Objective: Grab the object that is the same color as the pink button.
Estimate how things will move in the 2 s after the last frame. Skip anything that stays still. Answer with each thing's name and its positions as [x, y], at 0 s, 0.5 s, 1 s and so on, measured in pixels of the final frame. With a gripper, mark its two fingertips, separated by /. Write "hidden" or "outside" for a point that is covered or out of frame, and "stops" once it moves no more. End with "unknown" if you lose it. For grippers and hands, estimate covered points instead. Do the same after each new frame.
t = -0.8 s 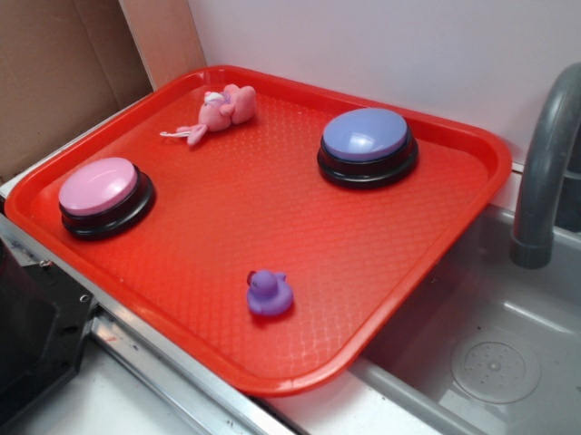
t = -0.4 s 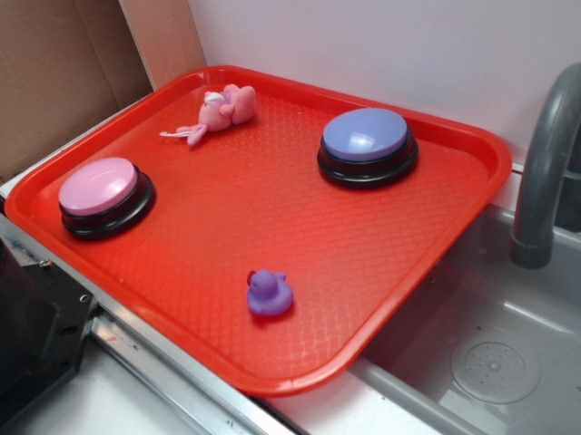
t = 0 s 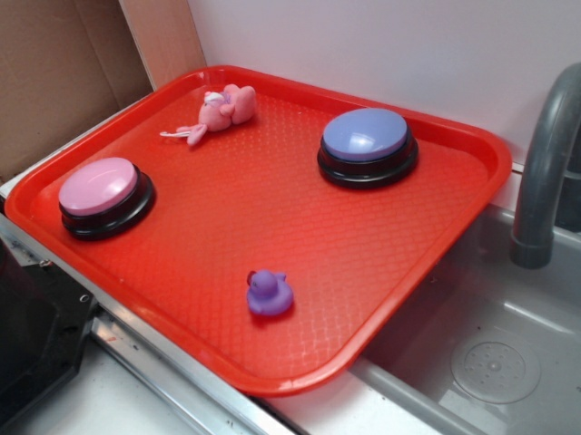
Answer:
robot's right gripper: outside [117, 1]/[173, 8] [169, 56]/[210, 71] [181, 96]/[216, 114] [210, 120]/[240, 135]

